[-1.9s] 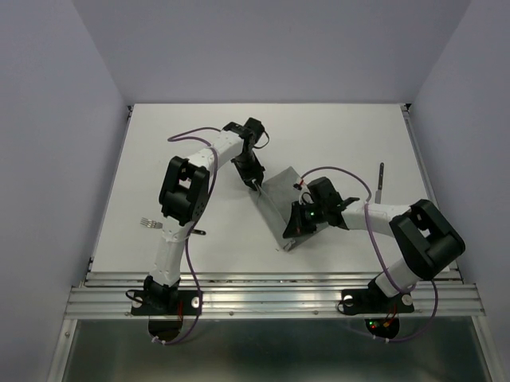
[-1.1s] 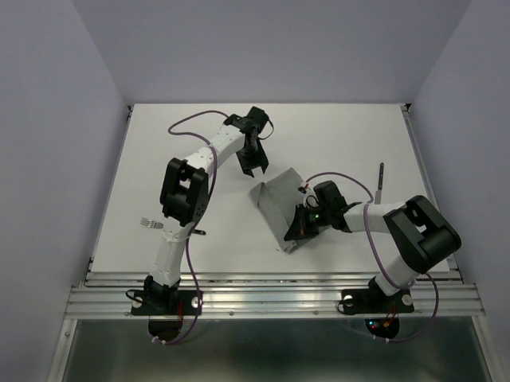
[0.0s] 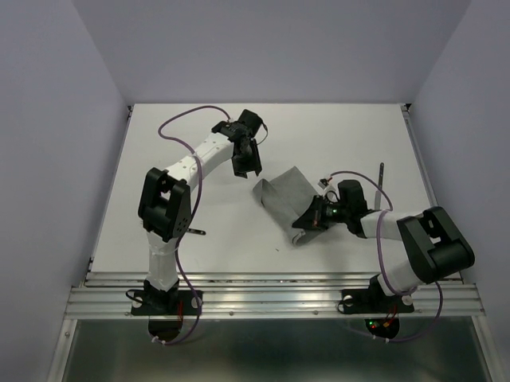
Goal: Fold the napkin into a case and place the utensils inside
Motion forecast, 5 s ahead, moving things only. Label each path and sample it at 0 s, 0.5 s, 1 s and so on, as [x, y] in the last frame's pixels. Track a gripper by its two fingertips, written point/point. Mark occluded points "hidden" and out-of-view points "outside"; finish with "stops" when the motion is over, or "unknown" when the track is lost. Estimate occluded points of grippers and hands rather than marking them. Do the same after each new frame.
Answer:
grey cloth napkin: [295, 205] [300, 206] [300, 207] [300, 207] [300, 208] [300, 208] [300, 208] [302, 206] [304, 205] [306, 205] [308, 204]
robot's left gripper: [248, 177]/[257, 175] [254, 181]/[264, 179] [260, 186]/[269, 185] [264, 189]/[271, 189] [263, 190]/[270, 190] [267, 188]/[275, 189] [267, 191]/[269, 191] [271, 186]/[271, 186] [276, 181]/[276, 181] [279, 183]/[279, 183] [281, 184]/[281, 184]

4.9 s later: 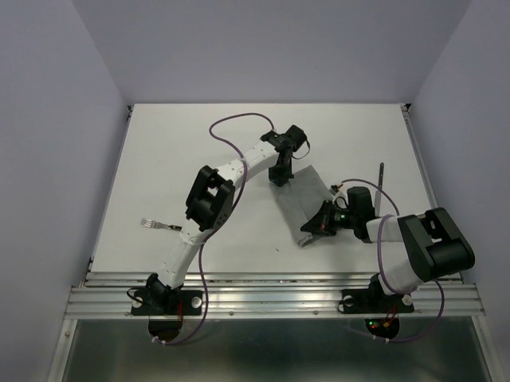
robot's left gripper: [281, 185]/[281, 185] [283, 184]/[283, 184] [283, 184]/[283, 184] [283, 184]/[283, 184] [283, 184]/[283, 184] [283, 184]/[283, 184] [283, 184]/[283, 184] [280, 181]/[280, 181] [279, 180]/[279, 180] [277, 178]/[277, 178] [278, 175]/[278, 175]
robot's right gripper: [300, 228]/[300, 228] [306, 224]/[310, 227] [321, 205]/[335, 210] [331, 190]/[350, 195] [334, 197]/[338, 197] [328, 203]/[328, 204] stops

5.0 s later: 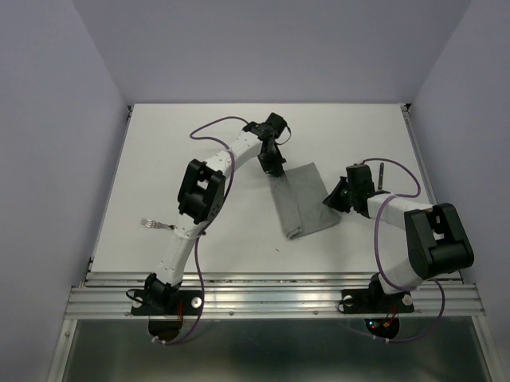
grey cloth napkin: [304, 201] [304, 201] [304, 200] [304, 199] [304, 200] [304, 200] [304, 200] [303, 199] [298, 194] [296, 190] [297, 185]
robot's left gripper: [278, 175]/[278, 175] [281, 175]/[281, 175] [283, 172]/[283, 172] [283, 176]/[283, 176] [283, 176]/[283, 176] [283, 176]/[283, 176] [283, 176]/[283, 176] [282, 176]/[282, 176] [265, 174]/[278, 169] [262, 170]/[279, 166] [264, 159]/[282, 154]
robot's right gripper: [326, 203]/[326, 203] [326, 203]/[326, 203] [326, 203]/[326, 204] [325, 203]/[327, 204] [322, 207]/[335, 214] [286, 219]/[299, 225] [281, 215]/[289, 219] [286, 216]/[286, 216] [288, 207]/[288, 207] [283, 199]/[283, 199] [282, 196]/[282, 196]

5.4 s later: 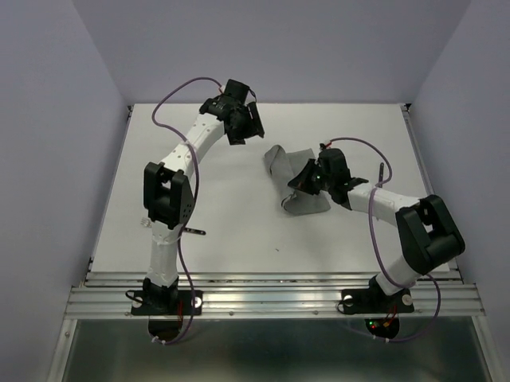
grey cloth napkin: [297, 181] [297, 184] [299, 185] [300, 185] [300, 185] [302, 185] [302, 185] [302, 186] [299, 187] [297, 192] [297, 195]
robot's left gripper: [246, 143]/[263, 137] [256, 155]/[270, 151] [270, 168]/[270, 168] [272, 179]/[272, 179] [276, 181]/[276, 181] [275, 183]/[275, 183] [275, 183]/[275, 183] [275, 183]/[275, 183] [273, 180]/[273, 180] [269, 164]/[269, 164] [268, 169]/[268, 169]
robot's right gripper: [289, 184]/[289, 184] [289, 198]/[289, 198] [288, 201]/[288, 201] [289, 203]/[289, 203] [289, 204]/[289, 204] [290, 202]/[294, 204] [290, 199]/[291, 199] [289, 213]/[289, 213] [283, 211]/[283, 211] [285, 221]/[285, 221] [287, 223]/[287, 223]

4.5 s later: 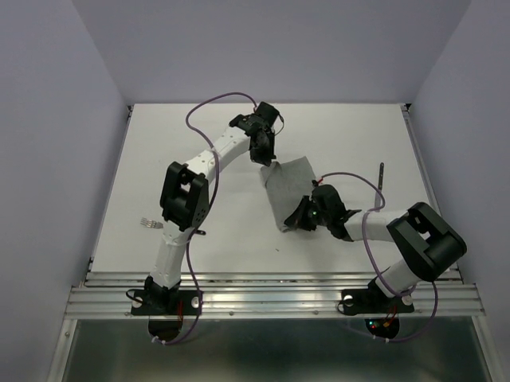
robot's left gripper: [269, 165]/[269, 165] [269, 169]/[269, 169] [276, 169]/[276, 169] [279, 172]/[279, 172] [279, 172]/[279, 172] [279, 173]/[279, 173] [279, 173]/[279, 173] [279, 173]/[279, 173] [276, 166]/[276, 166] [268, 165]/[269, 165] [247, 166]/[247, 166]
robot's right gripper: [286, 222]/[286, 222] [287, 223]/[287, 223] [288, 225]/[288, 225] [294, 223]/[294, 223] [282, 186]/[282, 186] [288, 212]/[288, 212] [290, 229]/[290, 229] [292, 212]/[292, 212] [288, 207]/[288, 207] [277, 200]/[277, 200] [310, 174]/[310, 174]

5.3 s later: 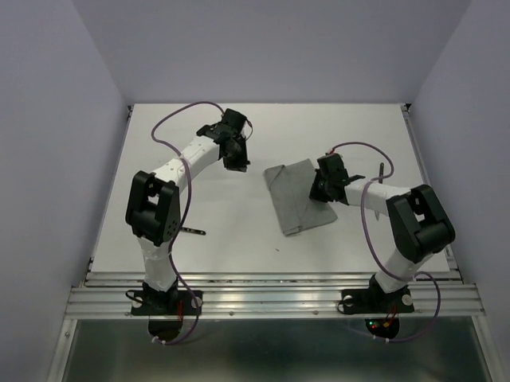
grey cloth napkin: [300, 197] [297, 210] [296, 215] [294, 216] [286, 217] stops
robot's left gripper: [245, 170]/[245, 170] [248, 174]/[248, 174] [274, 176]/[274, 176] [267, 176]/[267, 176] [257, 186]/[257, 186] [263, 187]/[263, 187] stops
robot's right gripper: [312, 195]/[312, 195] [308, 213]/[308, 213] [317, 194]/[322, 195] [311, 188]/[314, 188] [289, 188]/[292, 187] [289, 186]/[292, 185] [296, 177]/[309, 178] [286, 183]/[295, 183] [285, 185]/[285, 185] [274, 183]/[274, 183] [274, 184]/[275, 184]

